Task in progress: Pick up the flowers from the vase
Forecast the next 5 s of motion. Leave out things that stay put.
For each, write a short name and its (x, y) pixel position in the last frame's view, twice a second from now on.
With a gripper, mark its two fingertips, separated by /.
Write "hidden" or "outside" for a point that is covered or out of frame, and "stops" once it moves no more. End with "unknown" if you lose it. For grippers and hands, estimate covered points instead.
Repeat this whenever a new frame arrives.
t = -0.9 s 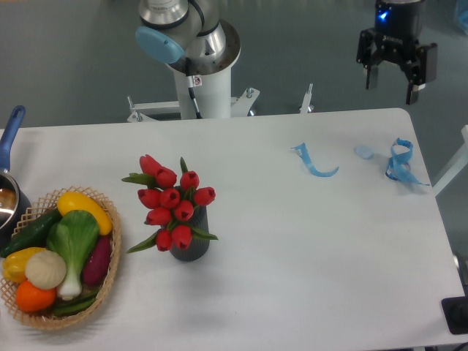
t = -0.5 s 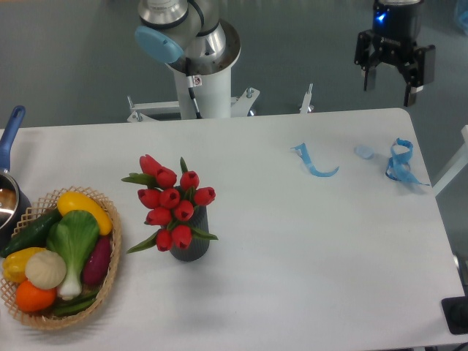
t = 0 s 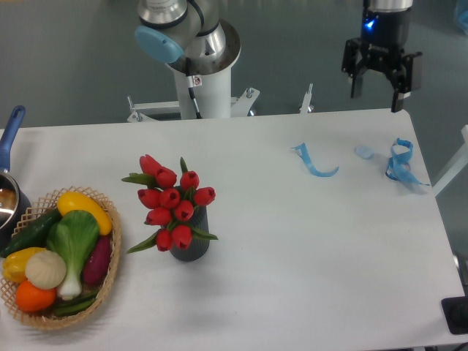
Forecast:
red tulip bouquet: (173, 205) (173, 205) (173, 205) (173, 205) (172, 205) (172, 204) (171, 205) (168, 207) (167, 203) (169, 179) (171, 155)
gripper: (396, 109)/(358, 96) (357, 135)/(315, 121) (293, 165)/(252, 144) (249, 178)/(212, 152) (213, 201)/(182, 171) (198, 211)/(169, 179) (192, 222)/(163, 190) (183, 221)/(166, 202) (181, 219)/(168, 204) (176, 203)/(161, 189) (169, 185)/(152, 170)

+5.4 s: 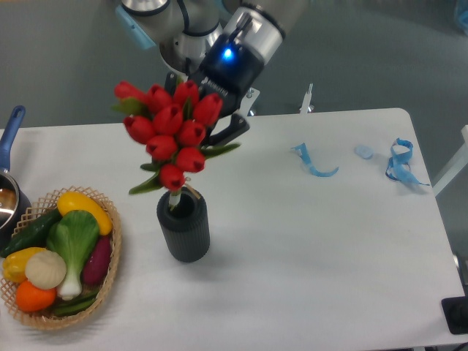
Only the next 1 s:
red tulip bouquet: (173, 136) (248, 135) (307, 135)
gripper: (182, 161)/(161, 146) (248, 141)/(223, 129) (321, 163)/(296, 154)

